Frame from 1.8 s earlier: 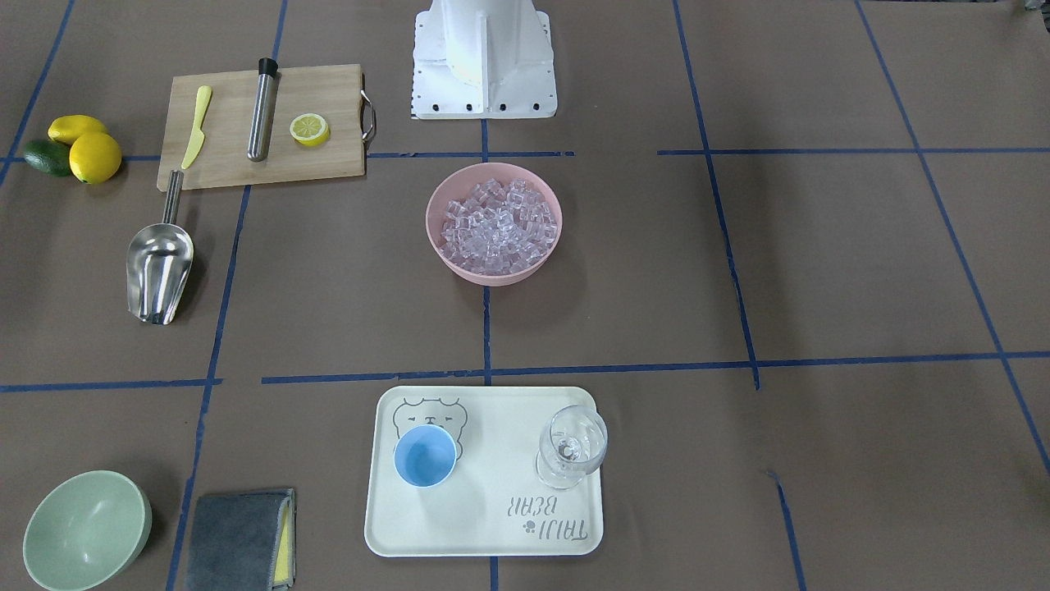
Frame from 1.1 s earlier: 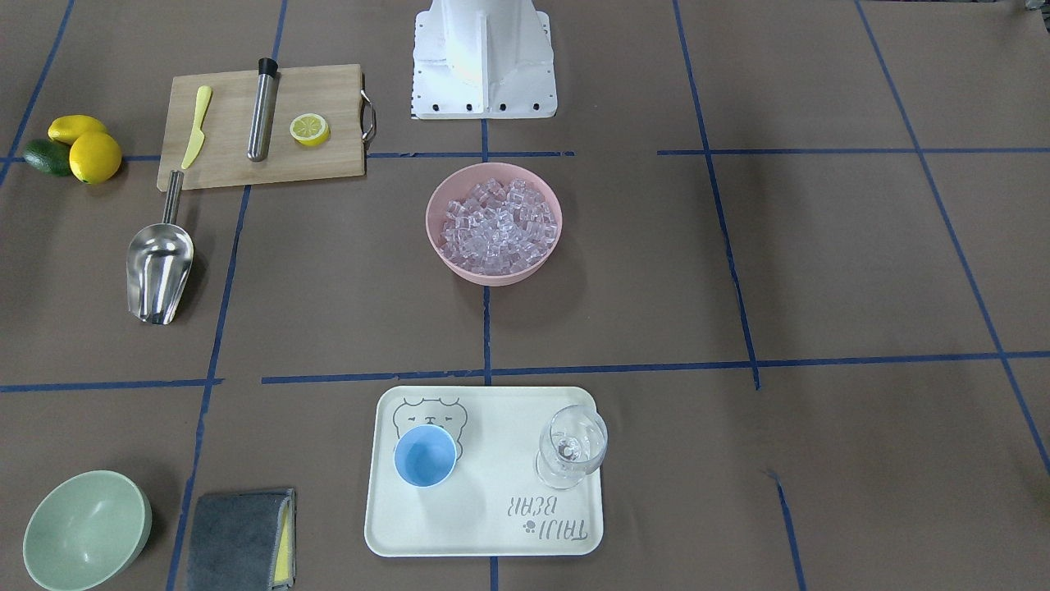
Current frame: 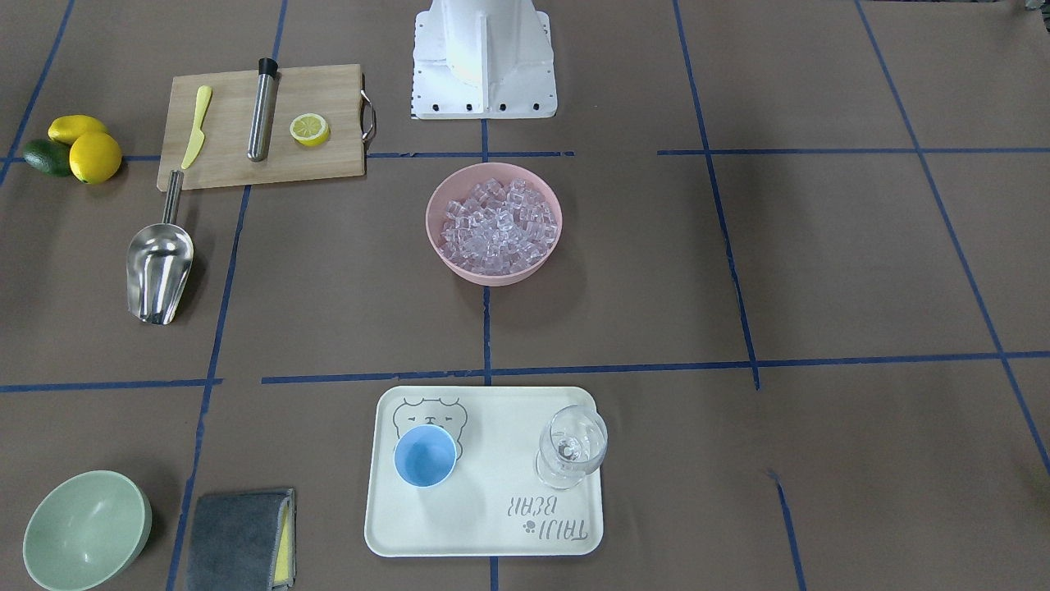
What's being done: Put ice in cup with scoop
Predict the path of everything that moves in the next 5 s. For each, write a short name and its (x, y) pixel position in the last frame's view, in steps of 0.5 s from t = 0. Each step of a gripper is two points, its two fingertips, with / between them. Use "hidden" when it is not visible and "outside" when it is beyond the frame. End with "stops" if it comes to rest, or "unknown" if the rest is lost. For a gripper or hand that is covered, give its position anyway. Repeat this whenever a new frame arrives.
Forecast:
robot's left gripper: outside outside outside (1035, 338)/(966, 298) (821, 327)/(780, 274) (655, 288)/(638, 236) (597, 281)/(588, 232) (577, 272)/(570, 223) (562, 263)/(556, 214) stops
robot's right gripper: outside outside outside outside outside (29, 257)/outside (61, 231)/outside (105, 208)/(40, 219) (133, 197)/(73, 205) (173, 200)/(115, 201) (189, 198)/(140, 197)

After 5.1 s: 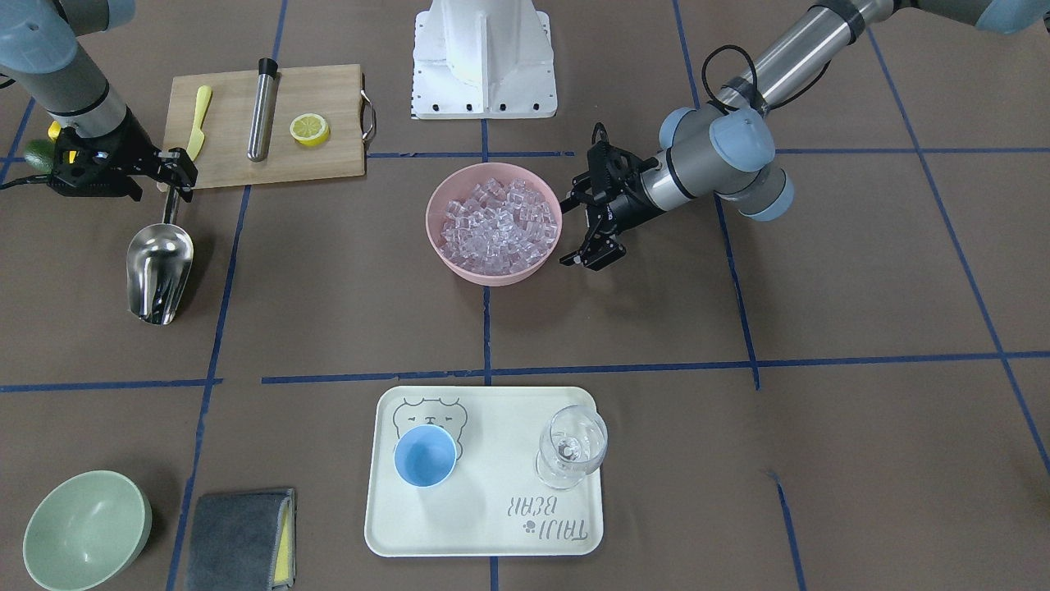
metal scoop: (161, 261) (161, 261) (163, 260) (177, 255) (219, 239) (270, 221) (331, 200) (380, 178) (414, 160) (422, 162) (429, 165)
robot's right gripper: (190, 198)/(143, 197) (198, 200)/(161, 199) (194, 200)/(171, 200) (196, 195)/(183, 196) (213, 183)/(200, 186) (231, 186)/(219, 193) (276, 168)/(265, 176) (326, 123)/(316, 131) (349, 105)/(340, 113) (352, 99)/(343, 106) (366, 104)/(357, 112)

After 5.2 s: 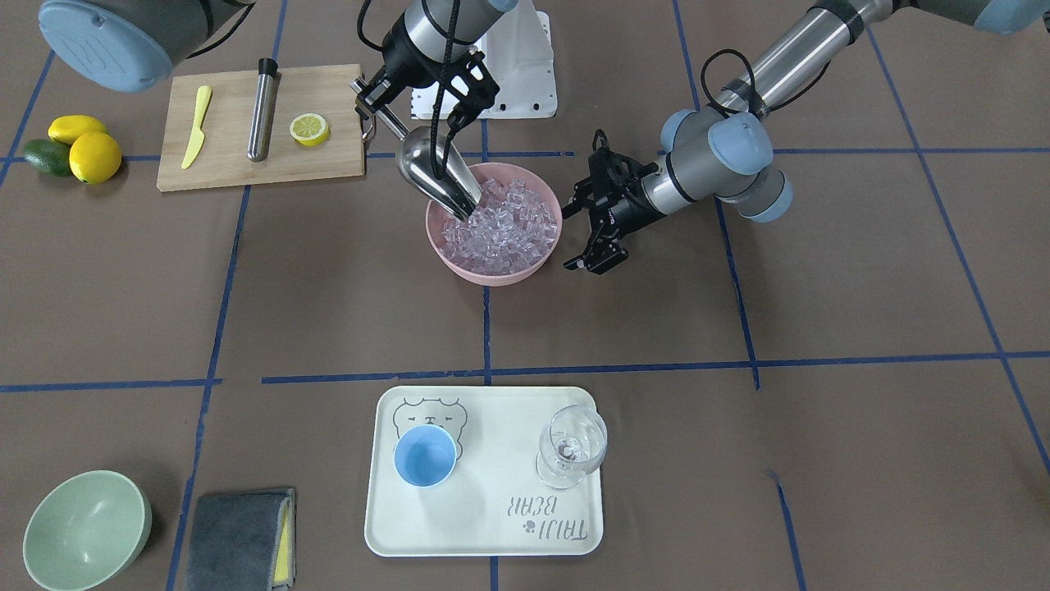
metal scoop: (431, 166) (441, 172) (451, 178) (460, 183) (469, 191) (472, 195) (472, 197) (469, 199) (471, 196) (472, 194) (472, 184)
portion of clear ice cubes: (500, 223) (500, 223) (499, 222) (499, 222) (505, 223) (510, 224) (511, 224) (507, 223) (503, 218) (500, 213) (500, 202)
robot's right gripper: (371, 107)/(363, 115) (387, 113)/(380, 120) (393, 123)/(386, 131) (403, 137)/(396, 145) (410, 148)/(403, 156) (411, 161)/(404, 169) (406, 167)/(399, 175) (404, 171)/(397, 179) (405, 176)/(398, 184) (406, 168)/(399, 176) (408, 159)/(400, 168)

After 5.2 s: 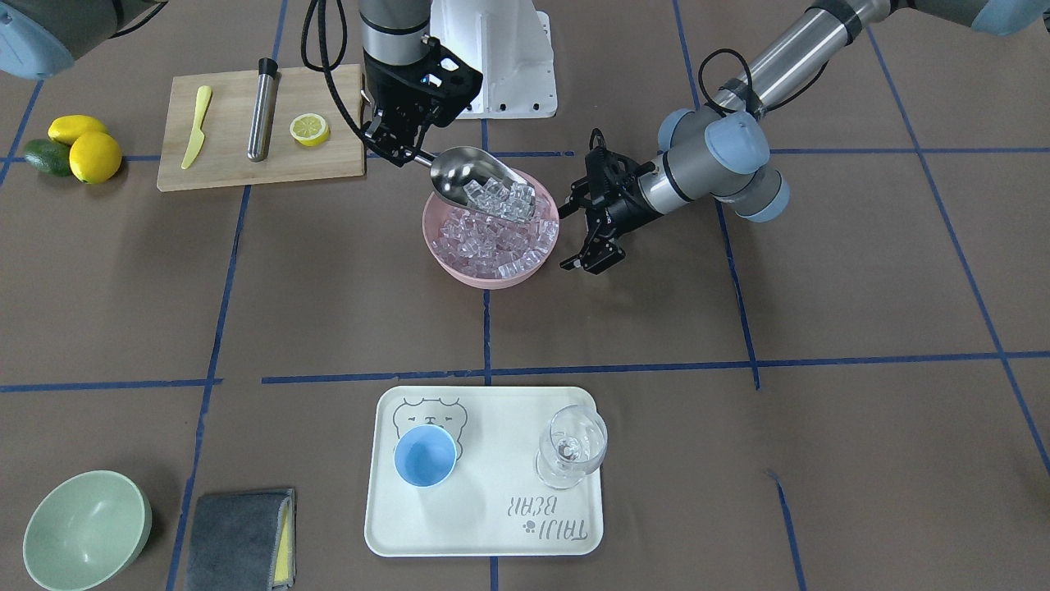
metal scoop: (472, 179) (435, 227) (403, 277) (375, 327) (347, 378) (347, 393) (353, 394) (355, 394) (354, 394) (352, 394) (339, 397)
portion of clear ice cubes: (500, 197) (454, 243) (417, 291) (388, 340) (359, 390) (362, 409) (374, 417) (388, 427) (403, 440) (419, 453) (428, 460)
robot's right gripper: (406, 156)/(398, 164) (381, 182)/(370, 190) (324, 246)/(312, 254) (291, 305)/(277, 315) (280, 317)/(267, 327) (285, 317)/(271, 327) (282, 310)/(269, 321) (280, 315)/(267, 327) (275, 312)/(262, 325) (273, 311)/(260, 324) (264, 306)/(251, 319)

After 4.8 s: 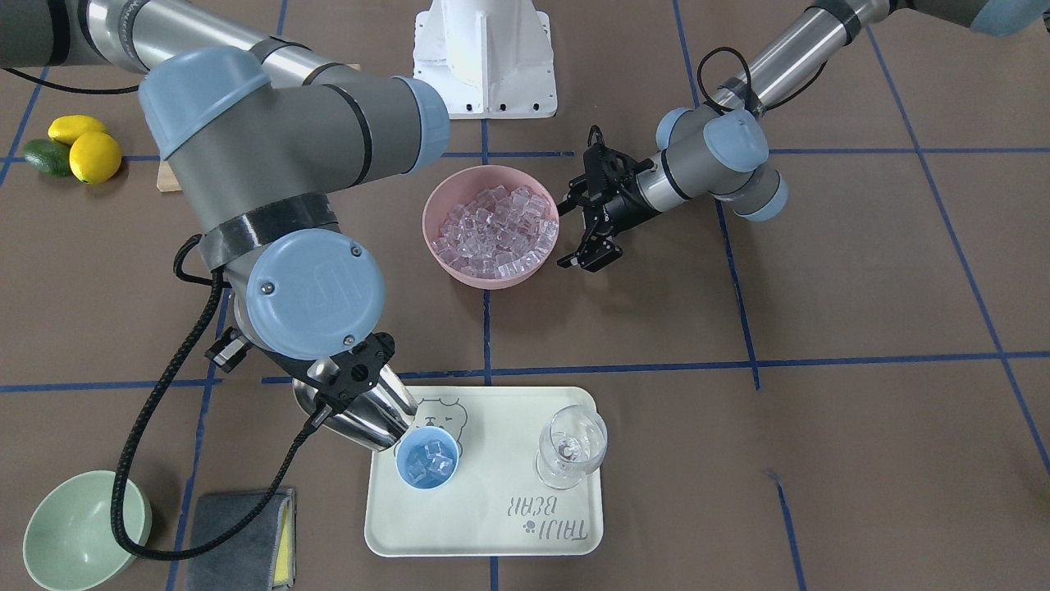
metal scoop: (351, 394) (324, 401) (297, 408) (270, 415) (213, 361) (153, 301) (120, 264) (130, 262) (140, 260) (150, 268) (161, 277)
robot's right gripper: (267, 308)/(254, 321) (264, 306)/(250, 319) (259, 307)/(243, 320) (242, 300)/(223, 308) (169, 251)/(149, 258) (139, 188)/(120, 192) (130, 178)/(113, 181) (124, 187)/(108, 189) (160, 188)/(146, 188) (182, 200)/(169, 199) (194, 216)/(180, 216)

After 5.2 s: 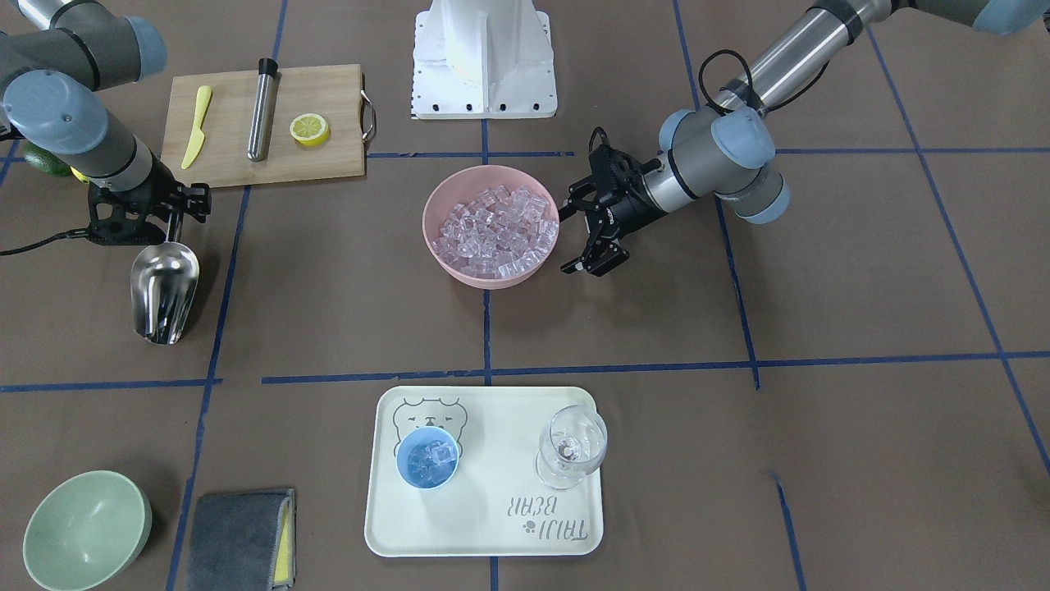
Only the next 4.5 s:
robot's left gripper: (560, 273)/(549, 225) (560, 273)/(549, 225) (561, 273)/(550, 225) (568, 275)/(557, 227) (614, 301)/(593, 252) (723, 340)/(683, 291) (973, 348)/(902, 314) outside/(1048, 290) outside outside
robot's right gripper: (203, 218)/(173, 218) (175, 239)/(113, 240) (20, 257)/outside outside outside outside outside stops

